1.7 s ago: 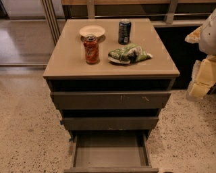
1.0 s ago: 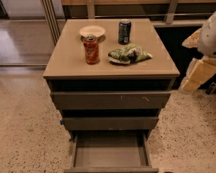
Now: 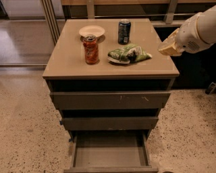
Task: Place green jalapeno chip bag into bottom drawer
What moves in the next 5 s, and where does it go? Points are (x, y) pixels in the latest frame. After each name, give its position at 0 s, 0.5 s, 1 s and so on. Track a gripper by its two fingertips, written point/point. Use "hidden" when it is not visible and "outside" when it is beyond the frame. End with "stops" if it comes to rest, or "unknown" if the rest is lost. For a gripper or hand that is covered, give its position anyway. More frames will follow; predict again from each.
robot gripper: (159, 50)/(160, 47) (153, 51)/(154, 47) (148, 51)/(148, 48) (142, 54)/(143, 47) (135, 63)/(143, 41) (129, 70)/(142, 36) (126, 70)/(140, 37) (124, 69)/(136, 40) (122, 66)/(131, 43) (124, 60)/(130, 47) (124, 57)/(129, 49)

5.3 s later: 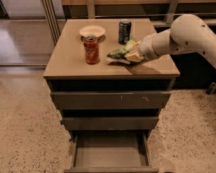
green jalapeno chip bag: (127, 53) (127, 55) (128, 57) (129, 60) (128, 67) (128, 77) (130, 100) (131, 121) (132, 132) (133, 143) (134, 149)
robot gripper: (125, 56)/(129, 50) (126, 55)/(129, 49) (129, 53)/(130, 47) (131, 56)/(132, 48) (130, 62)/(130, 54) (133, 73)/(131, 65) (139, 95)/(136, 87) (140, 118)/(137, 110) (140, 130)/(137, 122) (140, 141)/(137, 134) (139, 149)/(137, 143)

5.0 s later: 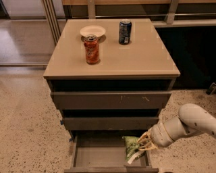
green jalapeno chip bag: (134, 149) (133, 151) (131, 154) (128, 152) (125, 150) (122, 149) (118, 147) (116, 147) (116, 147) (117, 149) (117, 151)
robot gripper: (139, 149)/(137, 143) (136, 152)/(135, 146) (134, 154)/(133, 149) (130, 154)/(129, 148) (126, 153)/(126, 147) (123, 151)/(122, 146) (119, 150)/(119, 145) (118, 149)/(118, 144) (118, 149)/(118, 144) (120, 153)/(118, 141) (124, 161)/(118, 132)

